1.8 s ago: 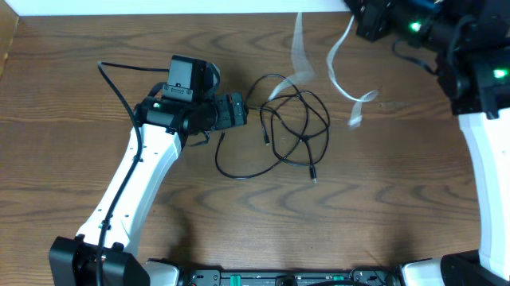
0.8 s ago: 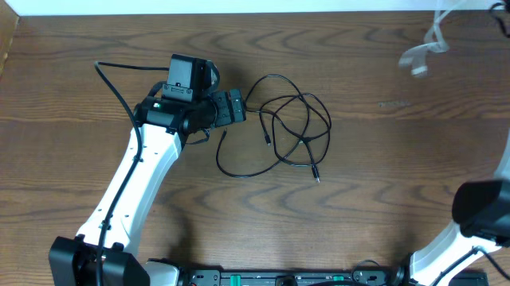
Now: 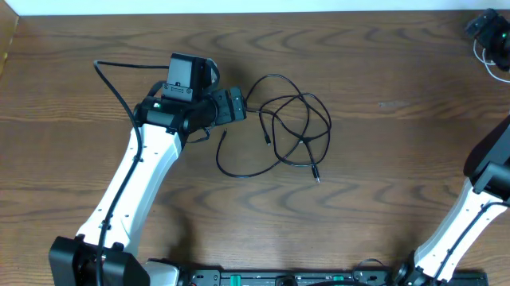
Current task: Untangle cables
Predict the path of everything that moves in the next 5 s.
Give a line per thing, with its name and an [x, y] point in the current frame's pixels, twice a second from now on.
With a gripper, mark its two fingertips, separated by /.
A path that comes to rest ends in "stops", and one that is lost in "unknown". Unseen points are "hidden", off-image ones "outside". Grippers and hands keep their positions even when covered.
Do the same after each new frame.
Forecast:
long black cable: [298, 130] [298, 130] [298, 130] [298, 130] [293, 128] [293, 106] [305, 62] [317, 58] [329, 62] [371, 73] [411, 79]
short black cable: [271, 129] [271, 129] [271, 129] [271, 129] [264, 127] [264, 110] [278, 81] [285, 79] [292, 78] [293, 73] [296, 104]
robot's left gripper: [210, 111]/[245, 103] [210, 111]/[246, 103] [210, 114]/[245, 107] [209, 117]/[245, 109] [209, 117]/[245, 109] [206, 116]/[242, 109] [206, 116]/[241, 108] [218, 107]/[253, 101] [278, 84]/[308, 85] [258, 99]/[289, 95] [246, 100]/[251, 99]
robot's right gripper: [472, 21]/[497, 47] [380, 39]/[406, 53] [317, 97]/[333, 101] [300, 117]/[310, 121] [285, 117]/[285, 117] [284, 47]/[284, 47] outside outside outside outside outside

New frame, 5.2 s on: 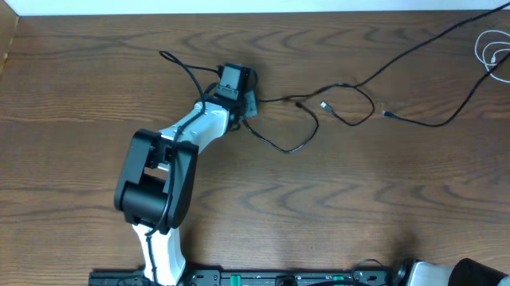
long black cable: [426, 82] [439, 98] [460, 106] [478, 98] [475, 94] [476, 102] stops
short black cable: [296, 117] [245, 112] [224, 117] [254, 133] [273, 136] [268, 132] [260, 133] [252, 132] [247, 133] stops
robot's left gripper: [242, 103]/[244, 102] [176, 78]/[178, 77] [152, 83]/[154, 82] [219, 85]/[221, 85] [256, 84]/[257, 84] [250, 64]/[252, 64] [225, 74]/[226, 73] [212, 72]/[213, 71] [213, 81]/[214, 80] [212, 83]/[213, 82] [215, 84]/[219, 83]
robot's right gripper: outside outside outside outside outside [404, 29]/[426, 31] [290, 67]/[307, 51] [239, 100]/[253, 81] [234, 86]/[247, 69] [209, 107]/[216, 92] [218, 95]/[218, 95]

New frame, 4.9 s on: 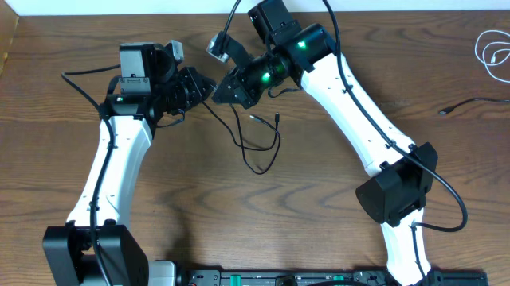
short black cable: [247, 133] [248, 119] [248, 113] [273, 103] [346, 78] [418, 52] [477, 97] stops
robot's left gripper: [212, 84]/[214, 83] [228, 93]/[235, 93] [236, 99]/[246, 100] [240, 100]/[251, 102] [220, 95]/[237, 95] [219, 95]/[236, 95] [218, 95]/[236, 95] [201, 95]/[230, 95] [192, 95]/[224, 94] stops
robot's right gripper: [215, 99]/[215, 99] [234, 70]/[234, 70] [260, 36]/[260, 36] [275, 44]/[275, 44] outside outside outside [430, 28]/[468, 43] [396, 45]/[446, 45] [419, 62]/[481, 54] [402, 45]/[473, 20]

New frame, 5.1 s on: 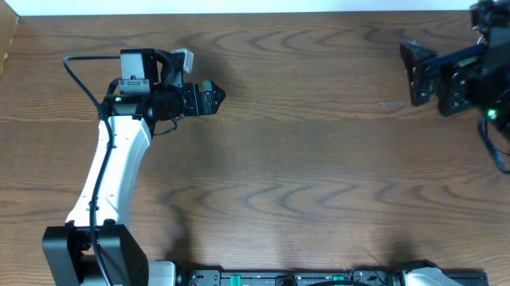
robot's left gripper: [192, 95]/[223, 94] [191, 95]/[223, 94] [191, 95]/[223, 94] [191, 95]/[223, 94] [191, 95]/[223, 94] [191, 95]/[223, 94] [187, 94]/[220, 93] [144, 94]/[189, 99] [136, 145]/[181, 147] [142, 160]/[185, 160] [139, 162]/[182, 161]
robot's right gripper: [400, 47]/[470, 23] [415, 116]/[481, 105] [393, 147]/[446, 140] [380, 158]/[427, 152] [376, 162]/[422, 156] stops

